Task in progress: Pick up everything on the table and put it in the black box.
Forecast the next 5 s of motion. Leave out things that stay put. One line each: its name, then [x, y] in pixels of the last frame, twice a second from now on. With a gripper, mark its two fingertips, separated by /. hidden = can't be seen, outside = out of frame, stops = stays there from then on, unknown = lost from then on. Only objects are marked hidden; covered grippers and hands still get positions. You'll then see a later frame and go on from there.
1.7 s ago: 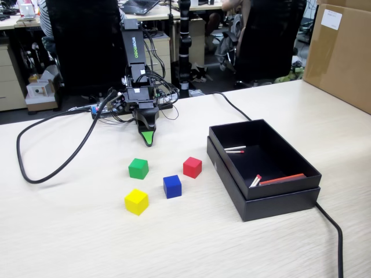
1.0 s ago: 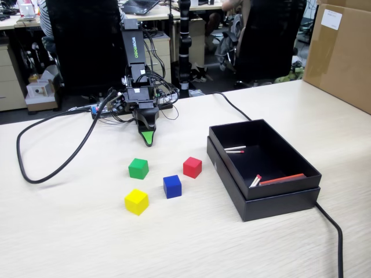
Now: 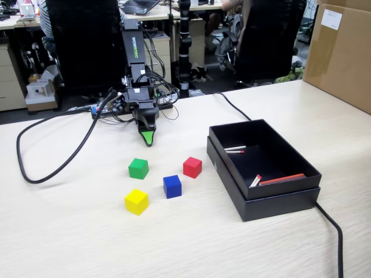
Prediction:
green cube: [139, 169] [139, 169] [139, 169] [139, 169] [138, 169] [138, 169] [184, 135] [235, 123] [244, 157] stops
black robot gripper: [150, 145]/[149, 130] [148, 144]/[148, 133] [147, 143]/[147, 136] [142, 144]/[137, 146] [138, 156]/[127, 164] [140, 168]/[131, 179] [184, 137]/[187, 143] [230, 121]/[242, 126] [218, 130]/[228, 134] [183, 122]/[186, 122] [157, 162]/[152, 171]

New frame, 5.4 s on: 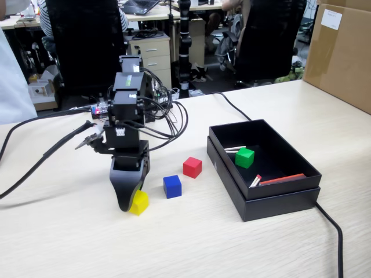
yellow cube: [137, 202] [160, 171] [210, 106] [248, 137] [249, 140] [249, 143] stops
blue cube: [172, 186] [172, 186] [172, 186] [172, 186] [172, 186] [172, 186] [173, 181] [183, 158] [213, 153] [240, 153] [252, 171]
black robot gripper: [137, 194]/[125, 210] [157, 173]/[153, 182] [202, 116]/[209, 116] [242, 144]/[251, 148] [217, 159]/[223, 166] [191, 175]/[195, 185] [171, 182]/[174, 194] [181, 161]/[184, 169] [209, 155]/[217, 163] [225, 145]/[237, 151] [195, 129]/[208, 132]

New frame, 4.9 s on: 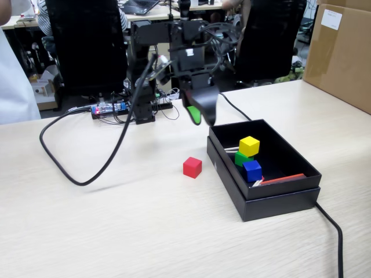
red cube: [192, 167] [192, 167] [192, 168] [210, 169] [227, 169] [240, 169] stops
black robot gripper: [198, 124]/[211, 125] [183, 148]/[196, 160] [188, 166]/[199, 180] [206, 159]/[219, 171] [225, 153]/[238, 162] [228, 140]/[241, 145] [176, 114]/[183, 110] [156, 131]/[154, 123] [154, 145]/[152, 129] stops

